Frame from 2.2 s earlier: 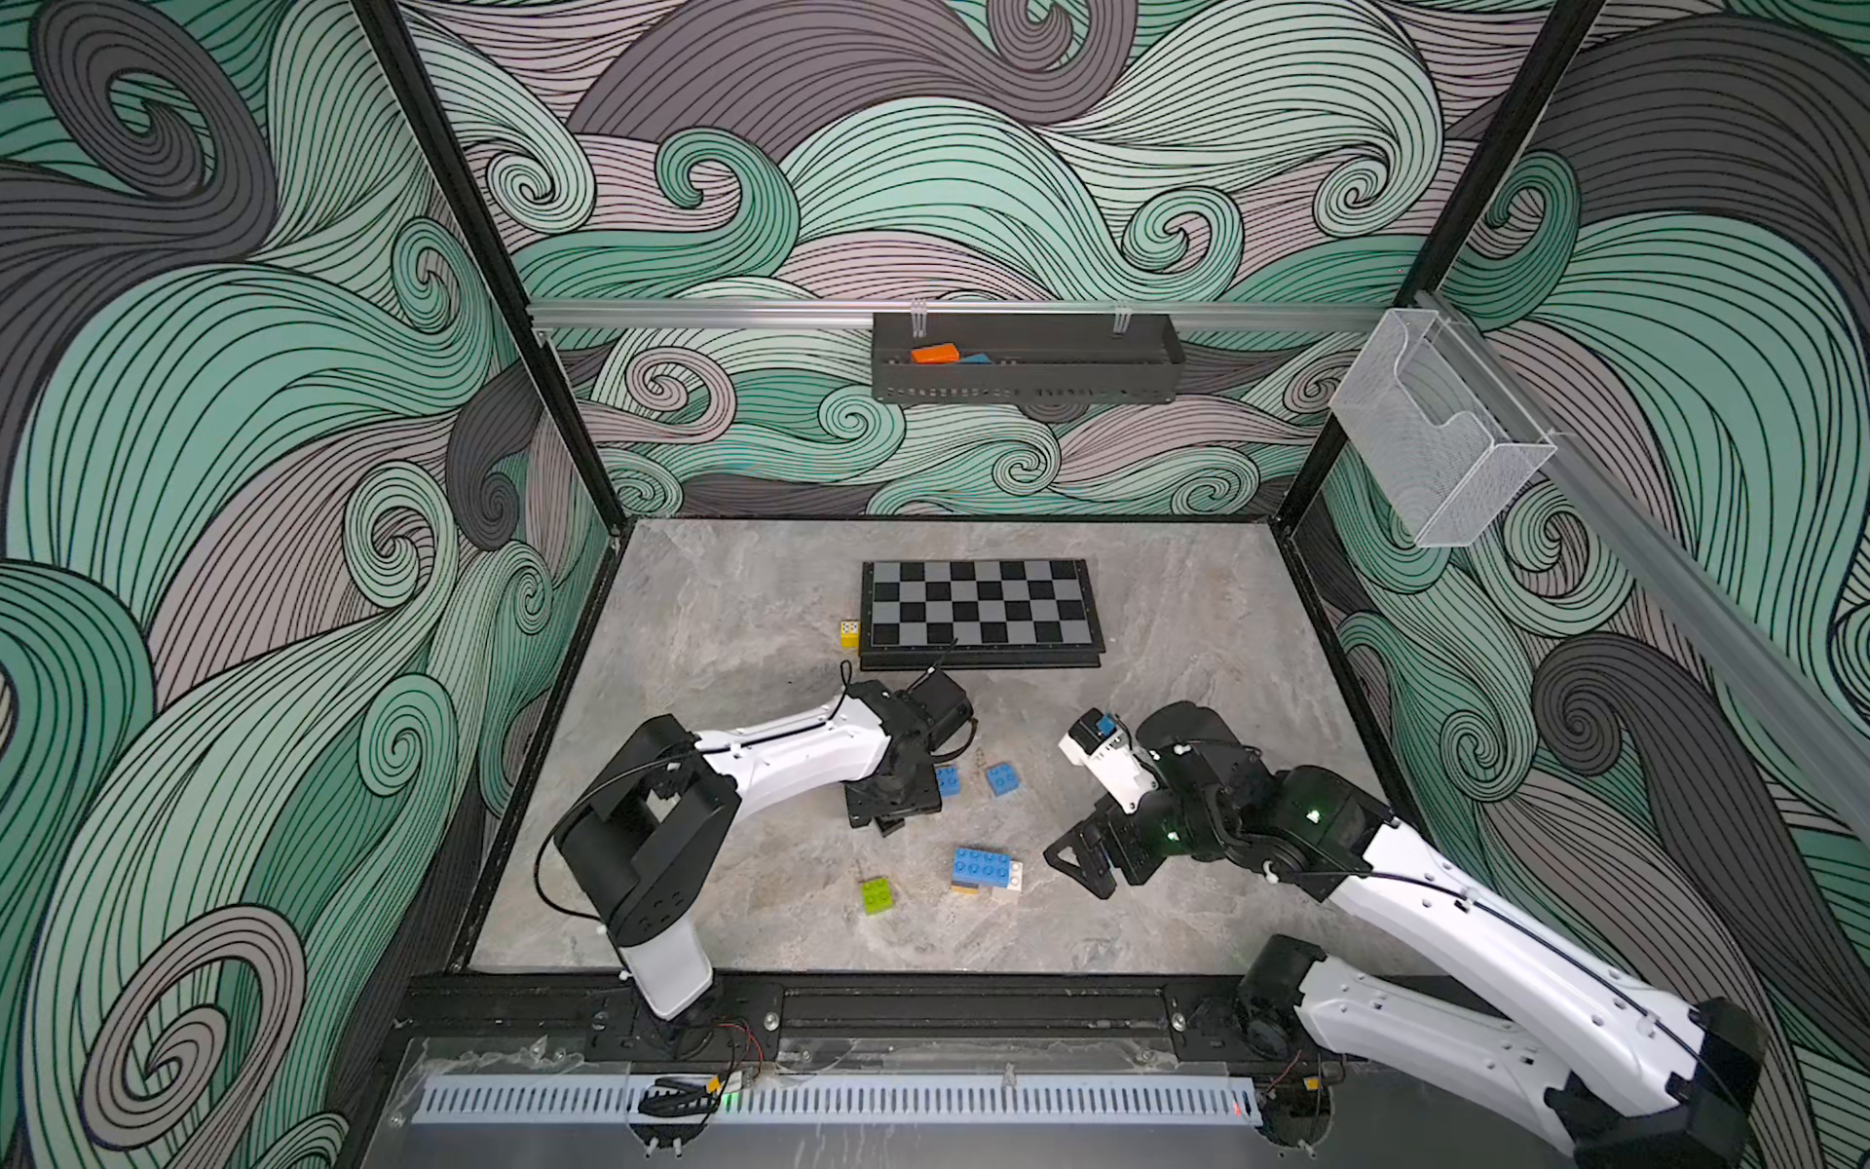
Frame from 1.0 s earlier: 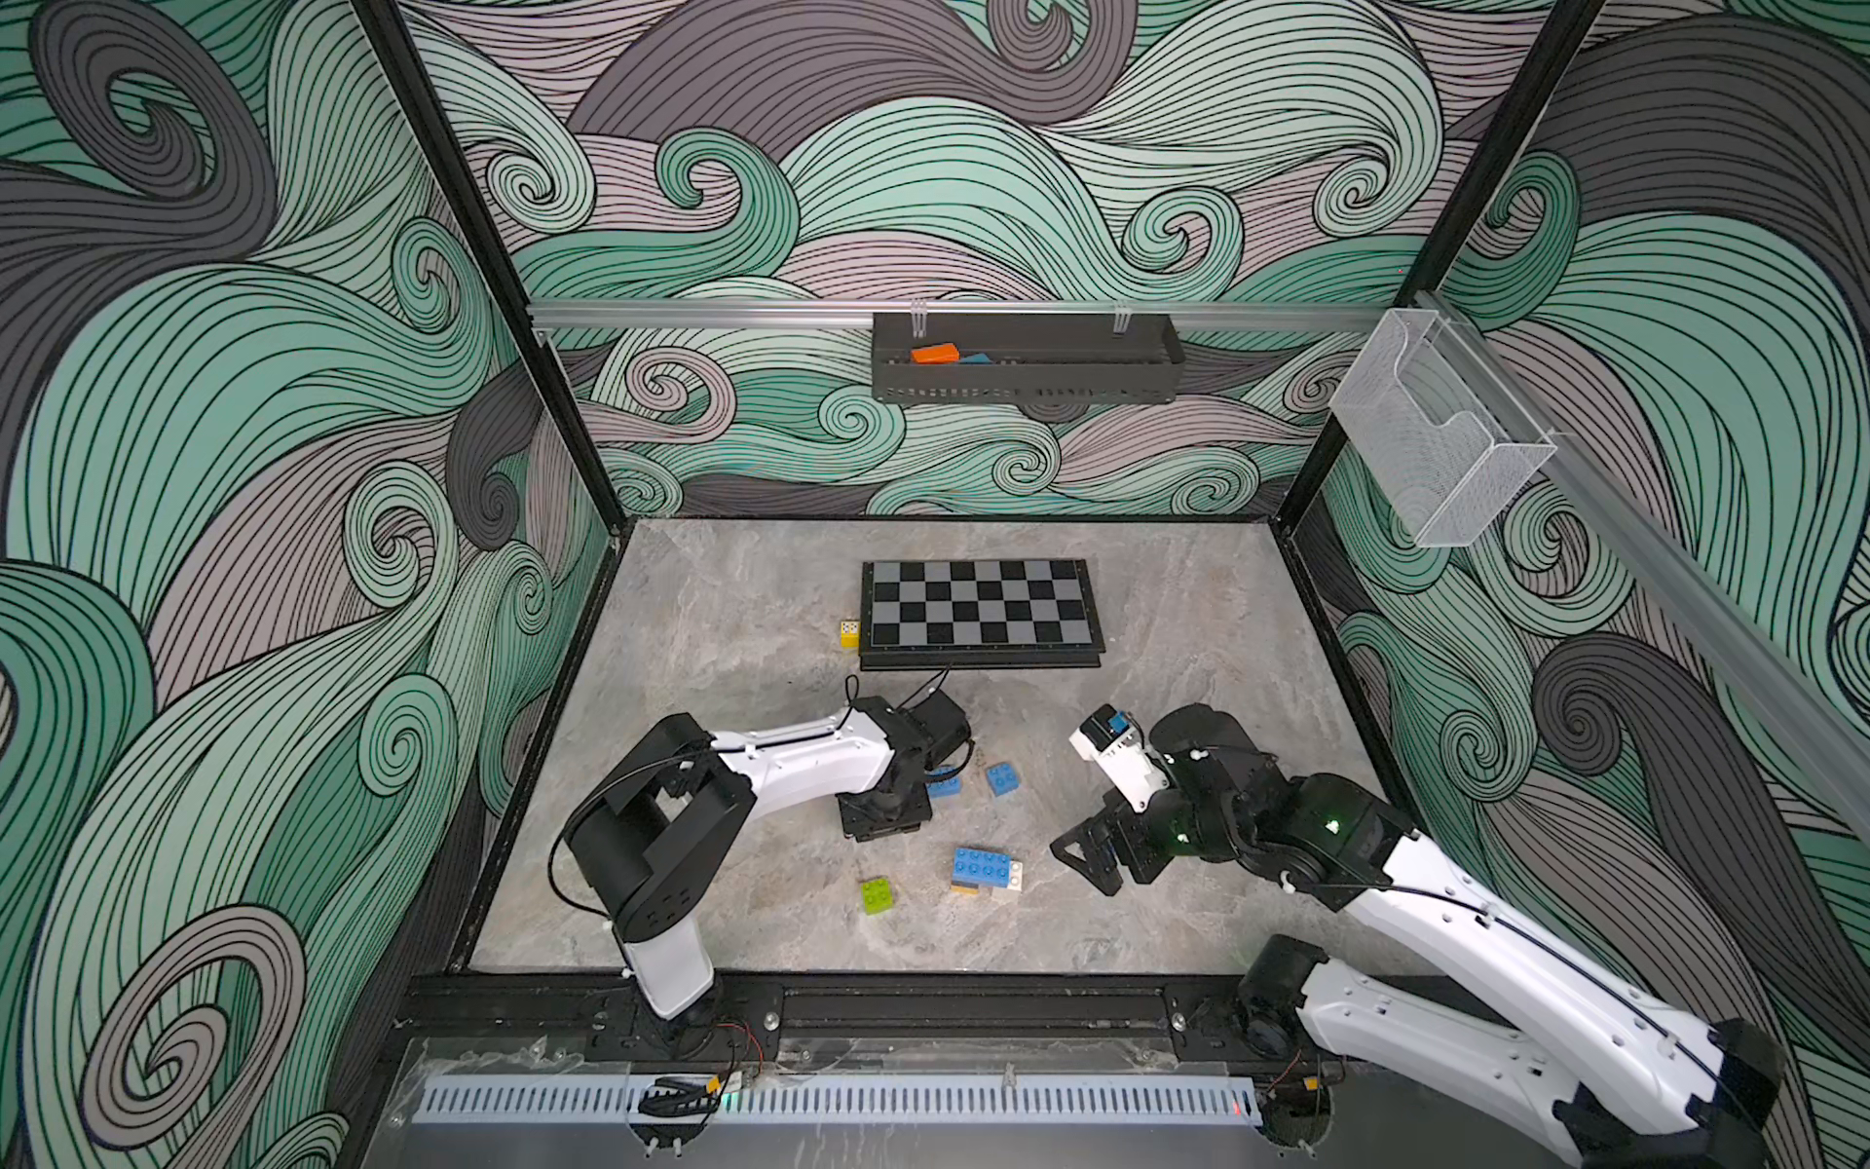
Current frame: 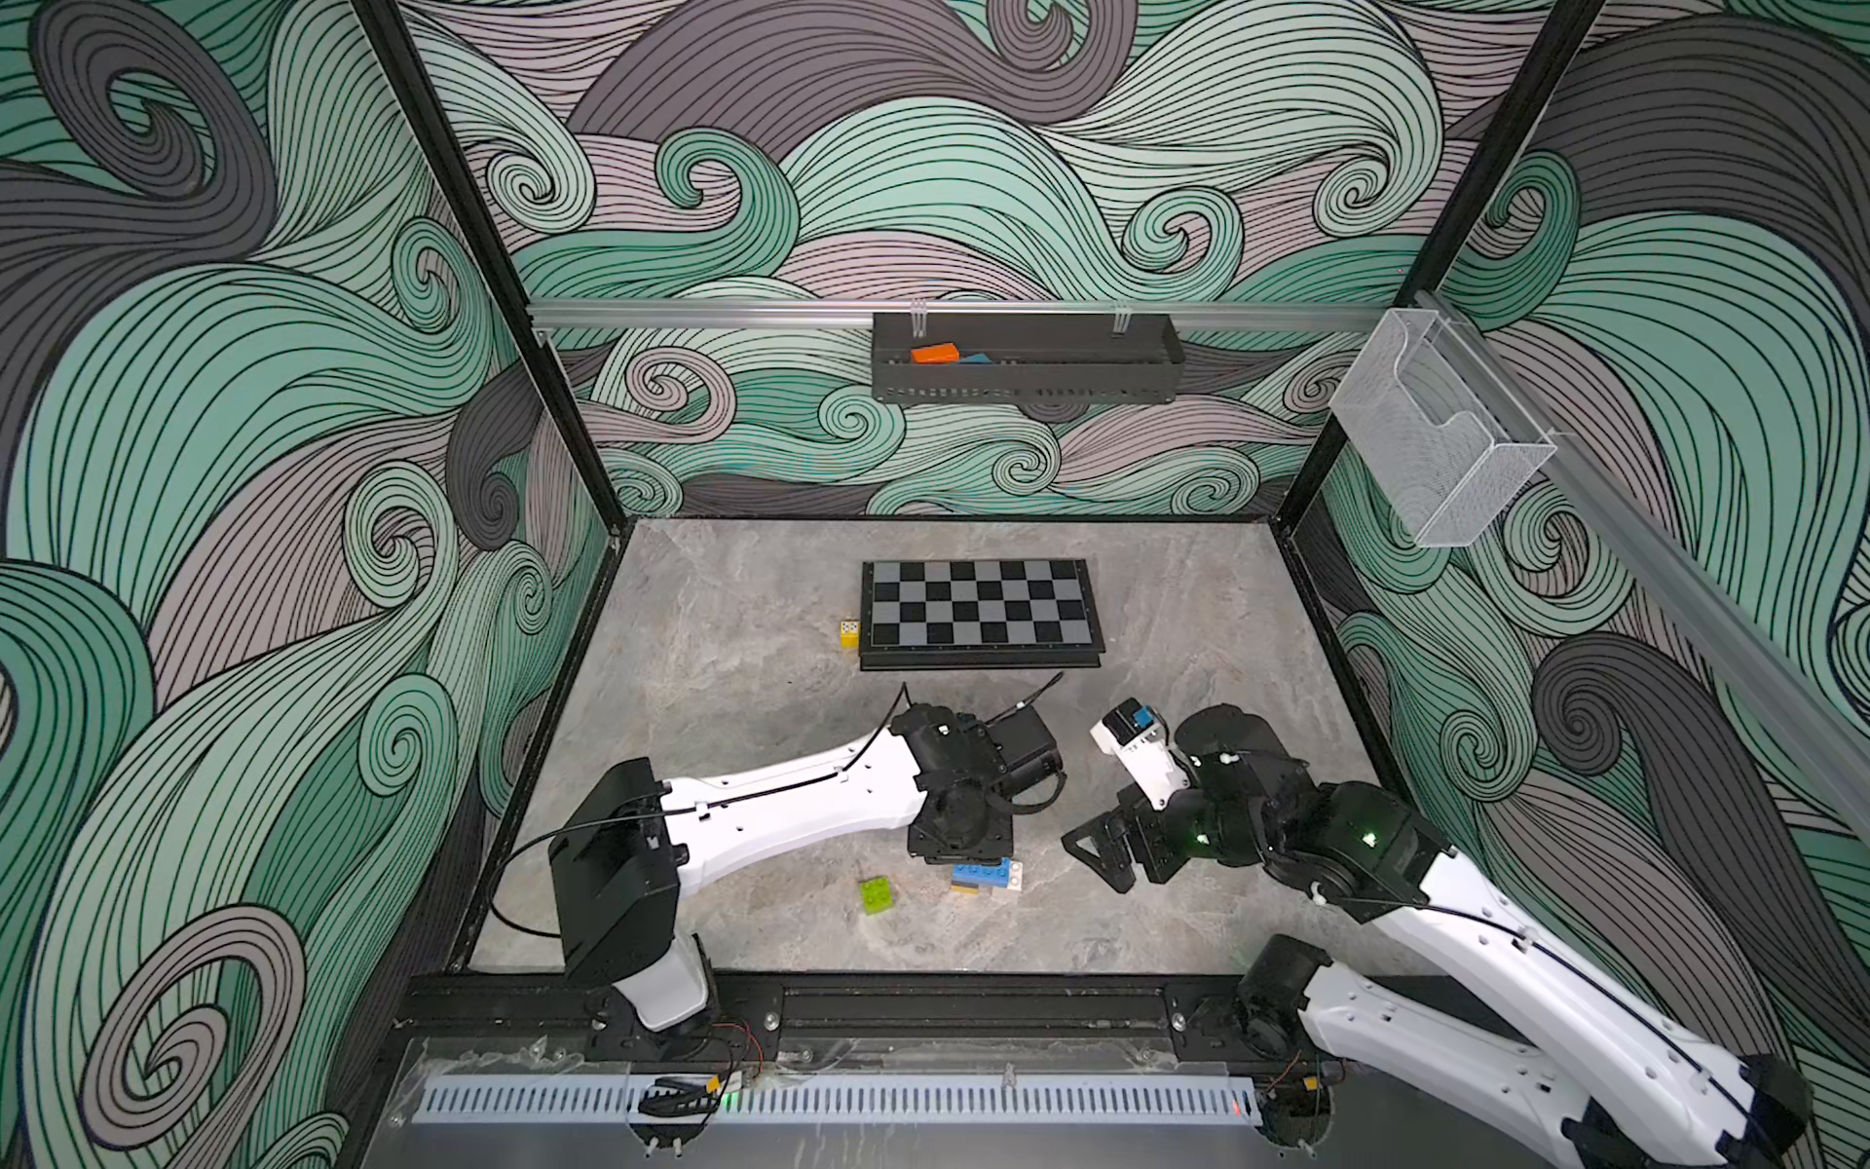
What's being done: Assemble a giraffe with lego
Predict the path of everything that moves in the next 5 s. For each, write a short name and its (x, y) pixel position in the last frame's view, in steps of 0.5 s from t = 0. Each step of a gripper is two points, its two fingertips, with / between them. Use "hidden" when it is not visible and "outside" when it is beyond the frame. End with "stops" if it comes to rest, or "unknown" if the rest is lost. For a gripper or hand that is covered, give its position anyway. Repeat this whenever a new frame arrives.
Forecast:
robot's left gripper: (955, 850)/(985, 850) (953, 863)/(983, 864) (950, 864)/(980, 866) (950, 867)/(979, 870) (952, 870)/(981, 874) (952, 873)/(981, 876) (951, 854)/(1001, 860) (830, 891)/(884, 887) (811, 911)/(864, 900) (808, 916)/(860, 904) (829, 899)/(881, 889)
robot's right gripper: (1065, 843)/(1120, 800) (1072, 850)/(1127, 808) (1077, 851)/(1132, 807) (1078, 850)/(1132, 807) (1082, 845)/(1138, 803) (1087, 838)/(1144, 798) (1086, 835)/(1145, 797) (1035, 854)/(1089, 811) (976, 867)/(1027, 819) stops

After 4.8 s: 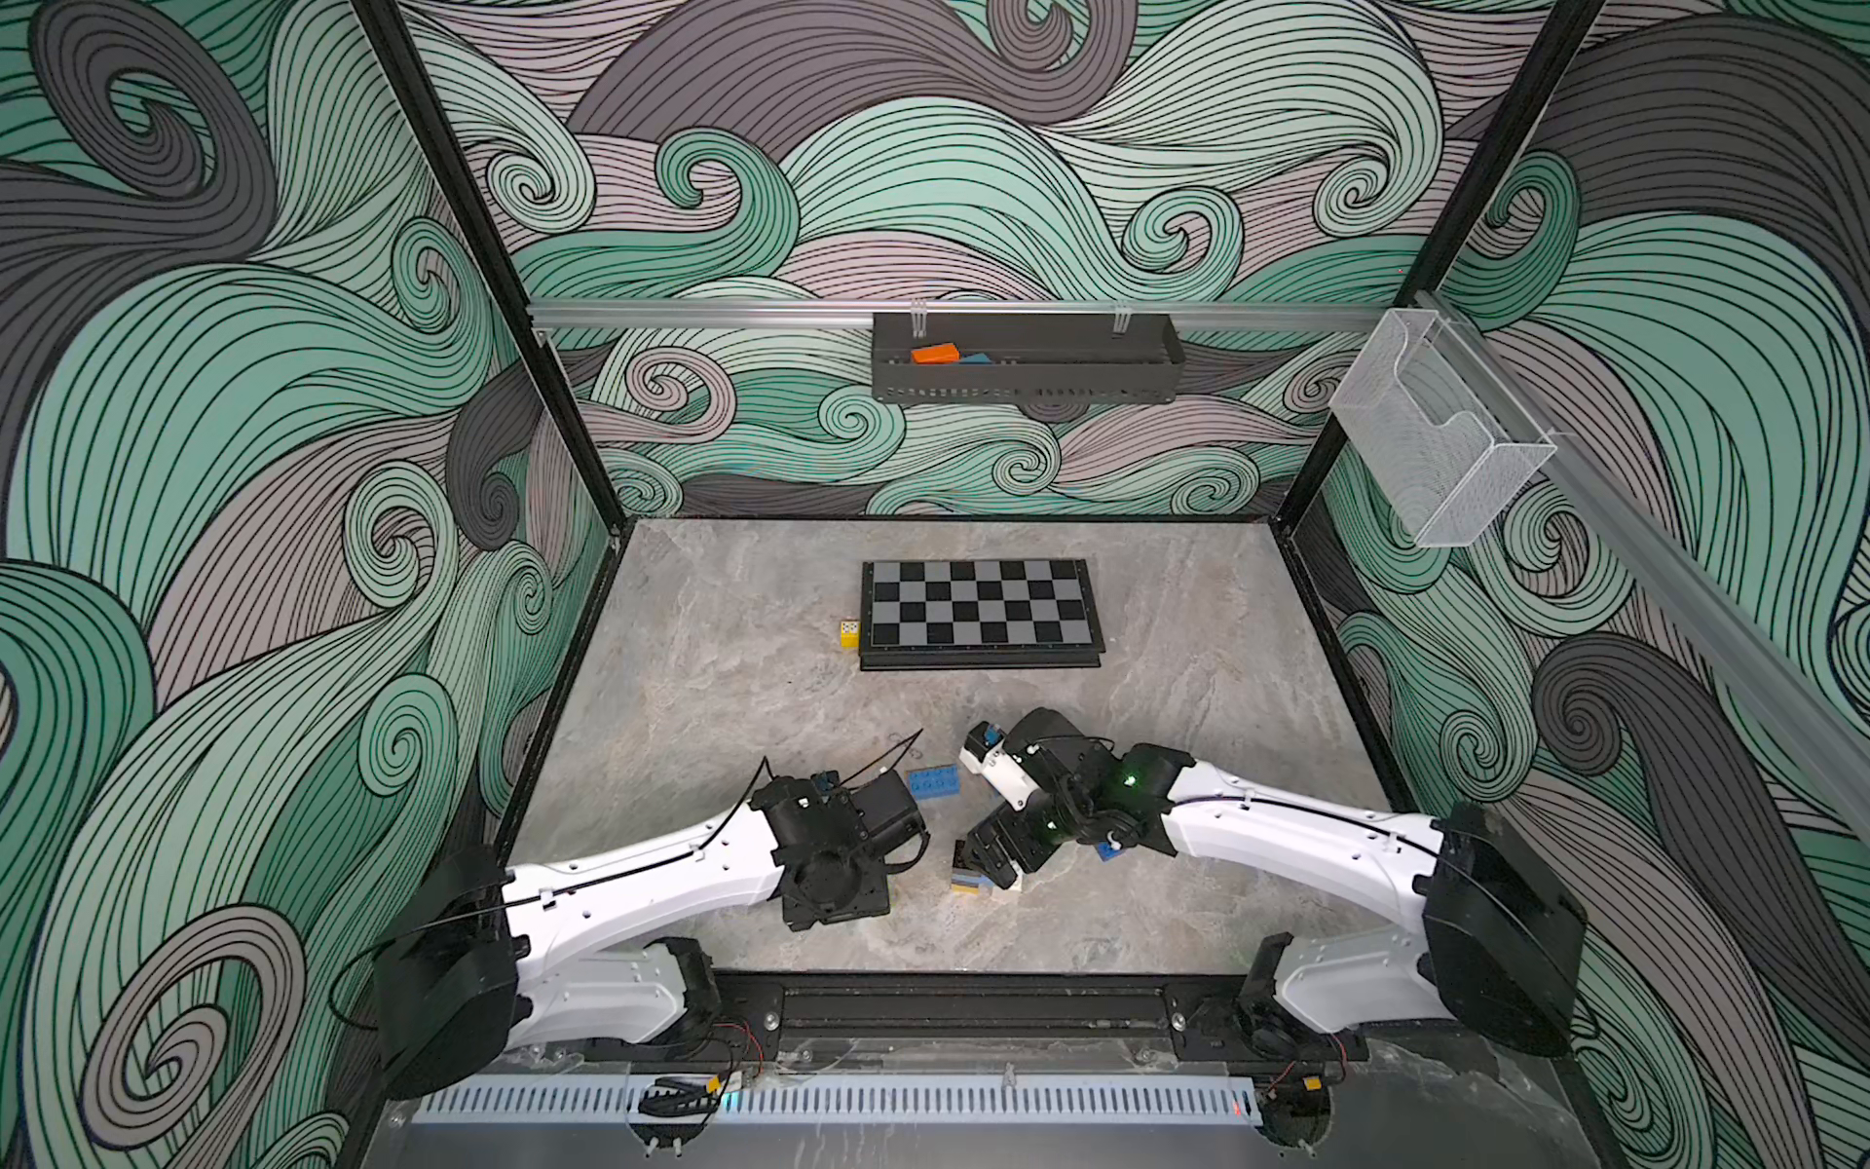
lime green lego brick: hidden (877, 894) (877, 894) (877, 894) (877, 897) (905, 836) (947, 808) (962, 818) (972, 833) stops
robot's left gripper: (821, 907)/(873, 896) (834, 899)/(886, 890) (844, 888)/(896, 879) (848, 890)/(908, 878) (858, 890)/(889, 884) (874, 842)/(903, 841) (942, 785)/(970, 791) (962, 814)/(990, 821) (968, 827)/(995, 835) stops
robot's right gripper: (967, 858)/(1017, 811) (973, 864)/(1025, 818) (981, 860)/(1035, 818) (1010, 850)/(1063, 805) (1024, 848)/(1078, 806) (1036, 835)/(1093, 797) (1066, 836)/(1128, 803) (1078, 836)/(1145, 810) stops

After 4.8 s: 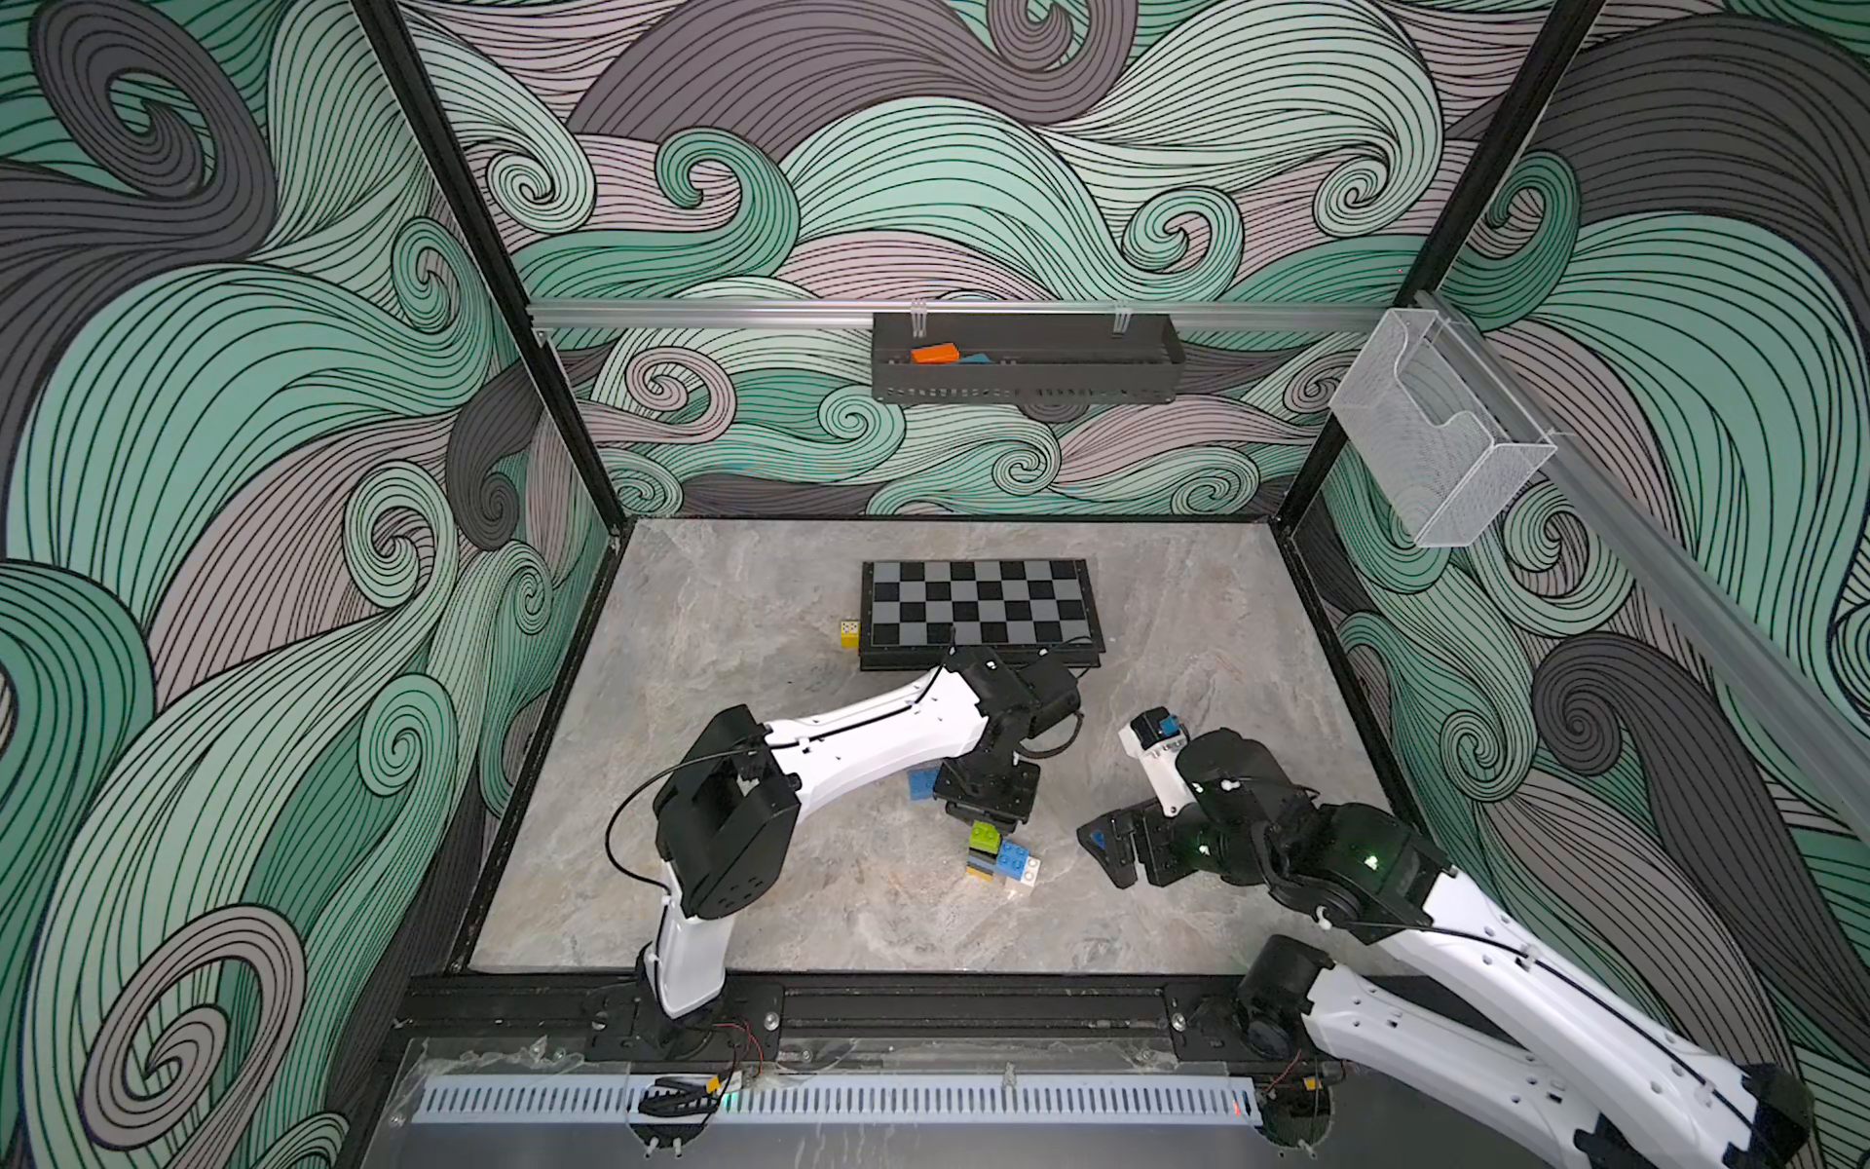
robot's left gripper: (977, 824)/(1005, 832) (969, 820)/(996, 832) (968, 817)/(994, 831) (976, 817)/(1003, 828) (979, 820)/(1007, 831) (980, 824)/(1007, 835) (979, 826)/(1007, 837) (978, 830)/(1005, 843) (979, 829)/(1005, 842) (955, 806)/(1009, 829) (837, 826)/(895, 833)
robot's right gripper: (1080, 835)/(1147, 810) (1082, 834)/(1149, 809) (1084, 832)/(1151, 809) (1082, 834)/(1150, 810) (1081, 837)/(1148, 811) (1082, 837)/(1149, 811) (1082, 836)/(1149, 811) (1084, 835)/(1151, 810) (1086, 832)/(1154, 810) (1080, 835)/(1148, 812) (1007, 834)/(1069, 806)

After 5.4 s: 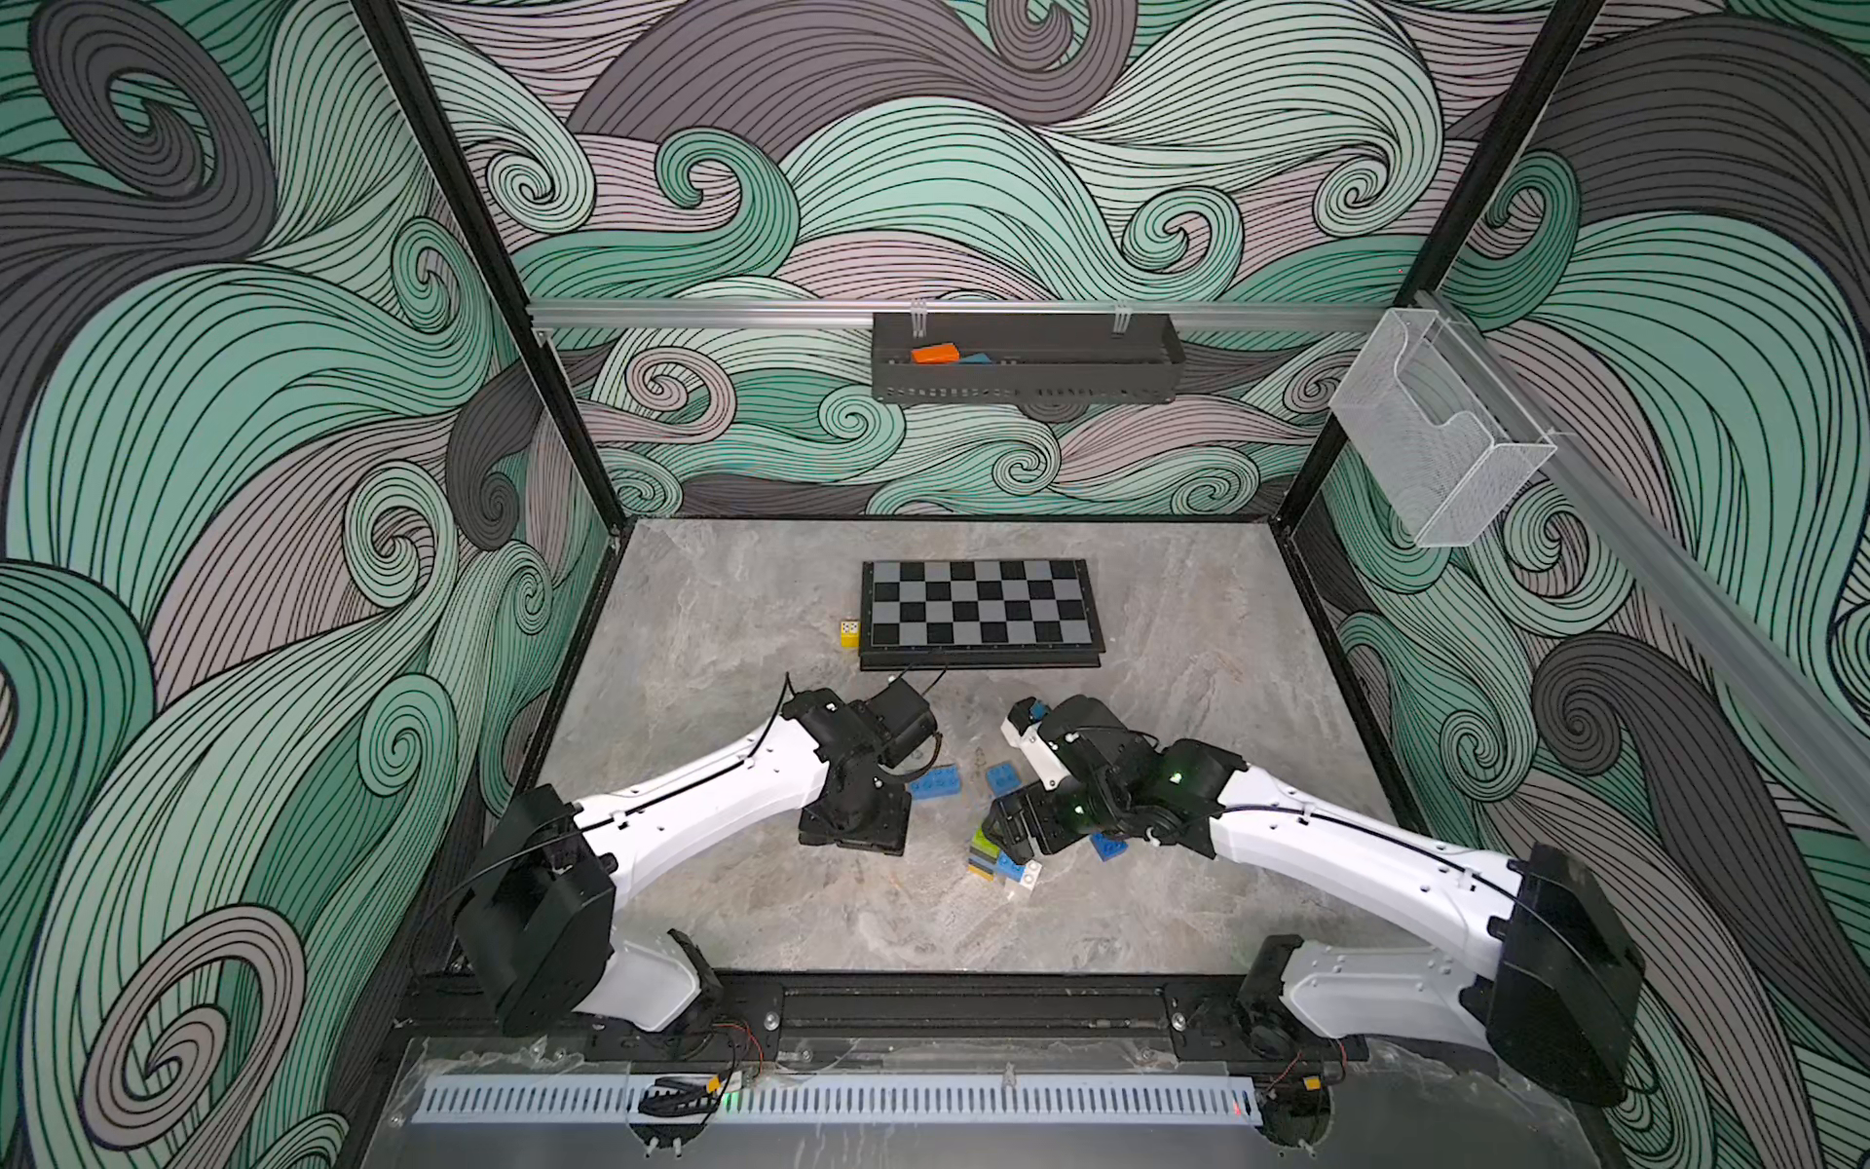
robot's left gripper: (834, 837)/(892, 844) (847, 820)/(904, 827) (850, 817)/(907, 826) (851, 817)/(908, 826) (855, 811)/(912, 820) (868, 787)/(923, 797) (872, 783)/(927, 792) (885, 793)/(939, 803) stops
robot's right gripper: (985, 832)/(1046, 802) (988, 843)/(1050, 812) (986, 827)/(1049, 799) (987, 825)/(1050, 798) (990, 826)/(1054, 802) (1005, 824)/(1070, 797) (1053, 815)/(1126, 800) (1079, 850)/(1157, 851) (1074, 847)/(1140, 843) stops

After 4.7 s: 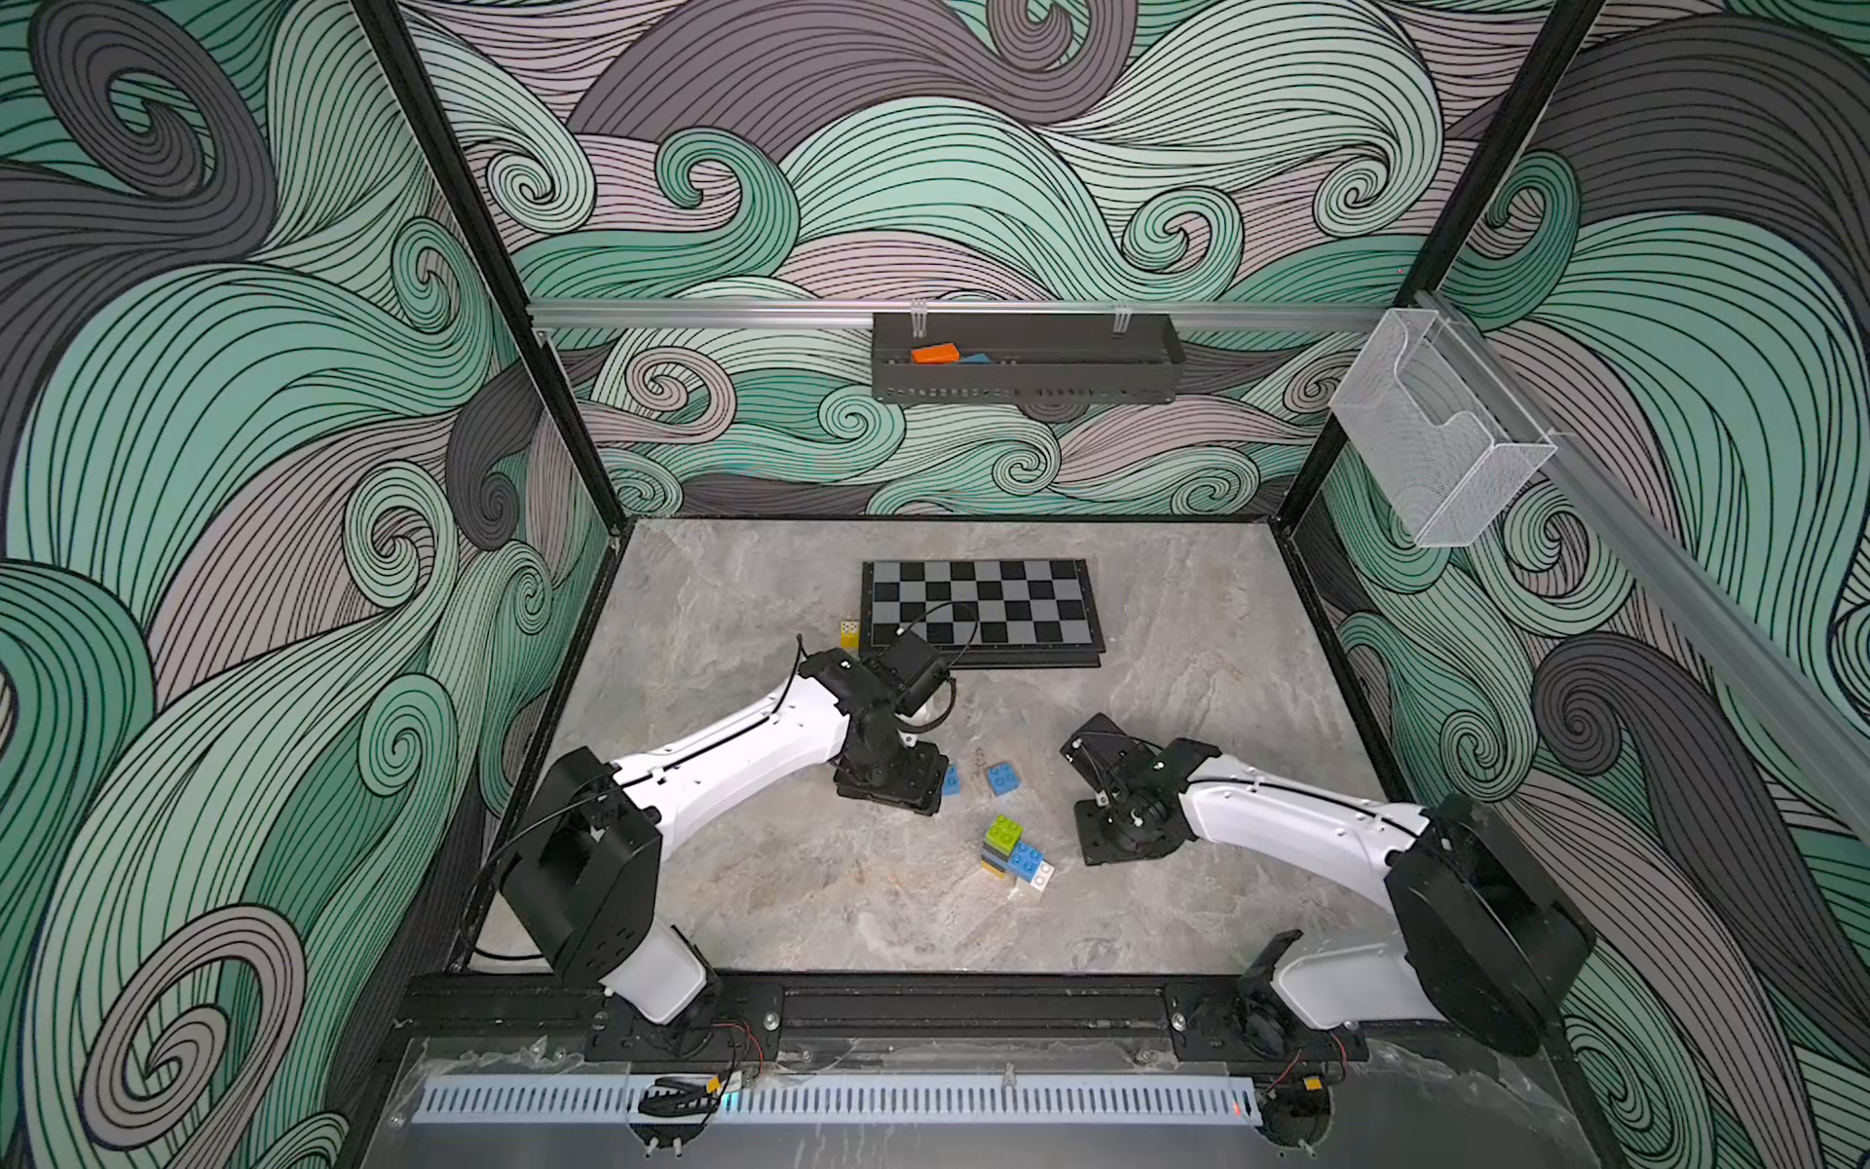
dark blue lego brick: hidden hidden hidden (1055, 772) (999, 801) hidden hidden hidden hidden hidden hidden
robot's left gripper: (882, 796)/(936, 807) (878, 799)/(932, 810) (874, 803)/(928, 814) (859, 820)/(913, 830) (856, 816)/(912, 825) (850, 816)/(906, 823) (828, 814)/(892, 834) (855, 812)/(915, 834) (882, 827)/(936, 832) (896, 831)/(948, 828) (919, 820)/(969, 813)
robot's right gripper: (1085, 846)/(1122, 843) (1087, 850)/(1124, 846) (1088, 846)/(1114, 842) (1045, 779)/(1066, 764) (998, 820)/(1010, 794) (998, 840)/(1011, 816) stops

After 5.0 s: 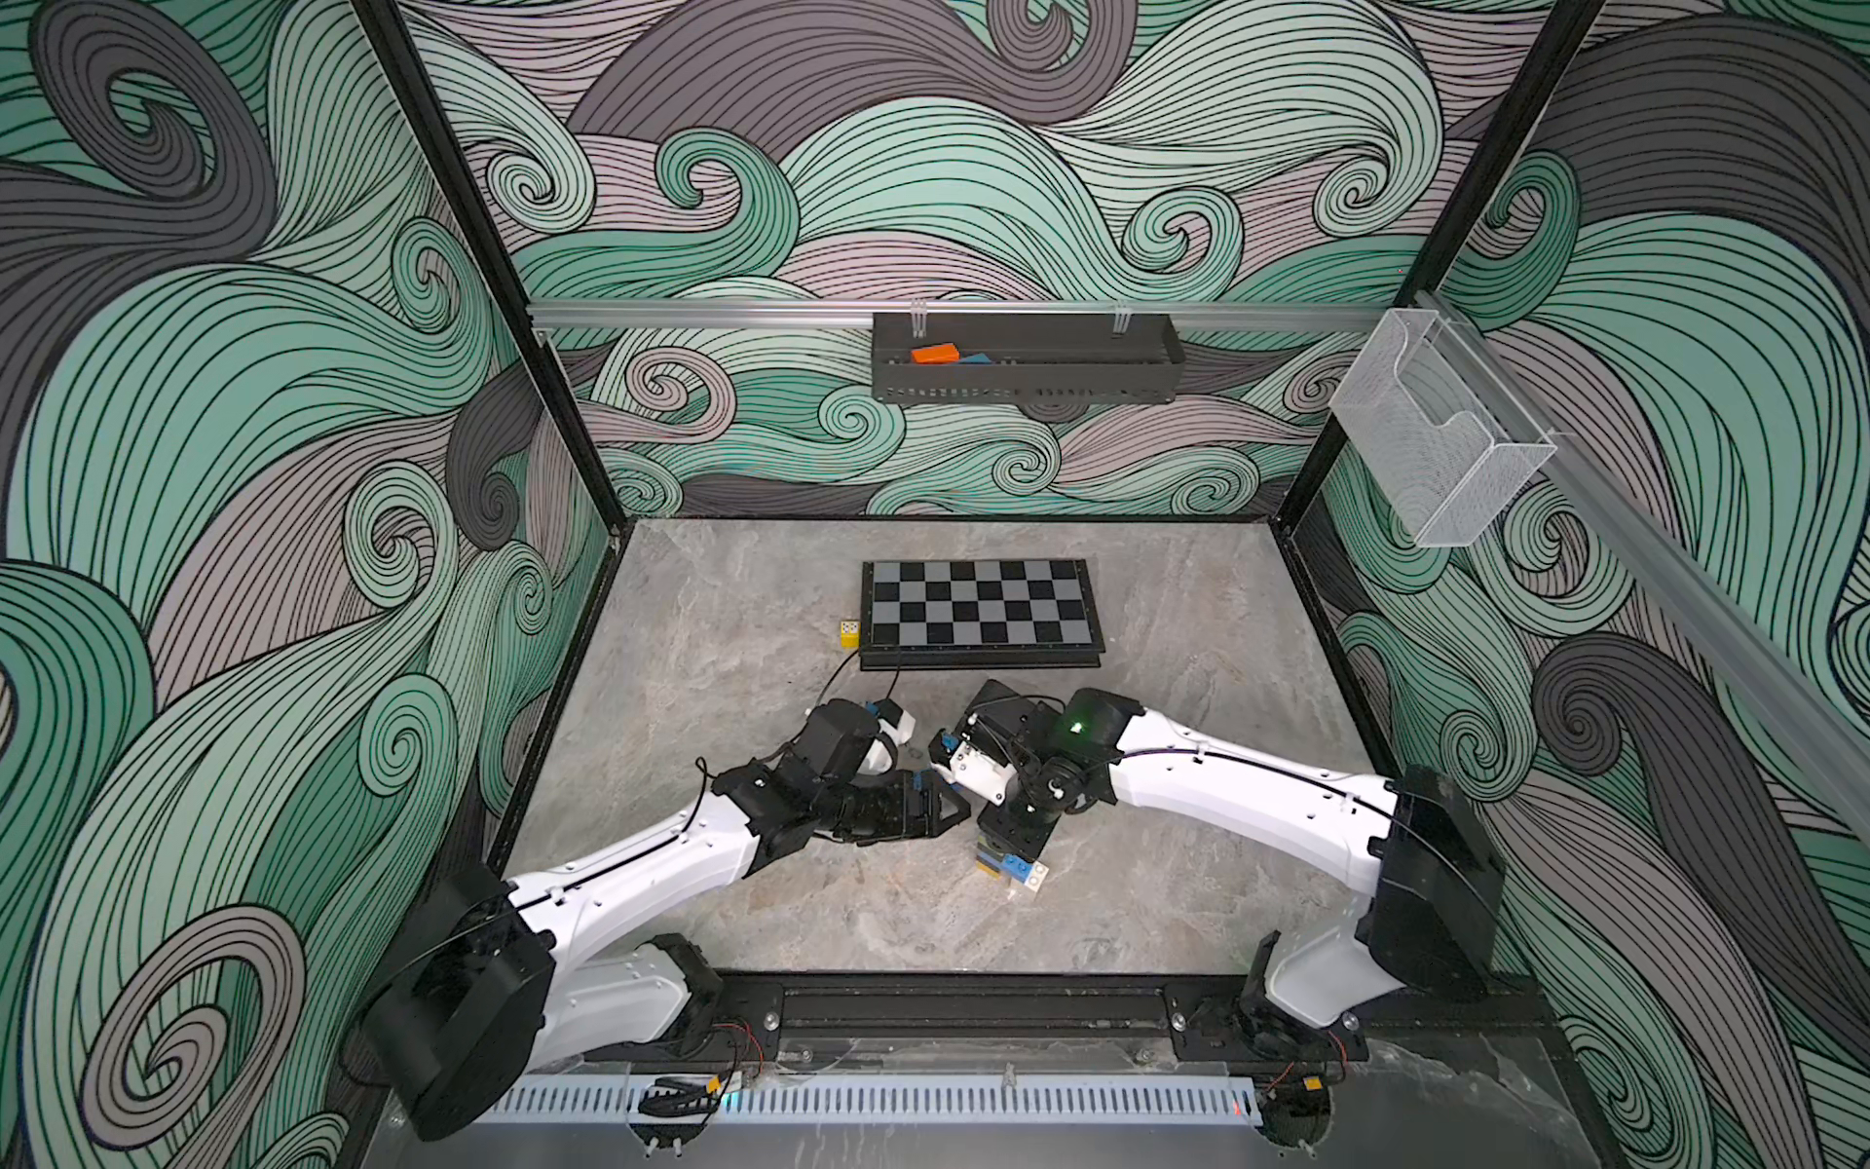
robot's left gripper: (918, 820)/(968, 812) (942, 829)/(991, 825) (952, 828)/(1003, 825) (953, 829)/(1006, 831) (952, 823)/(1006, 827) (952, 822)/(1006, 827) (939, 833)/(995, 838) (889, 752)/(946, 752) (889, 761)/(946, 759) (872, 786)/(928, 780) (857, 792)/(913, 782)
robot's right gripper: (996, 848)/(1010, 824) (1002, 848)/(1017, 824) (1015, 850)/(1031, 828) (1018, 882)/(1055, 839) (1021, 849)/(1072, 816) (1038, 829)/(1093, 812) (1030, 825)/(1082, 810) (1038, 821)/(1094, 797) (1016, 867)/(1072, 823) (1006, 856)/(1035, 814) (997, 863)/(1010, 828)

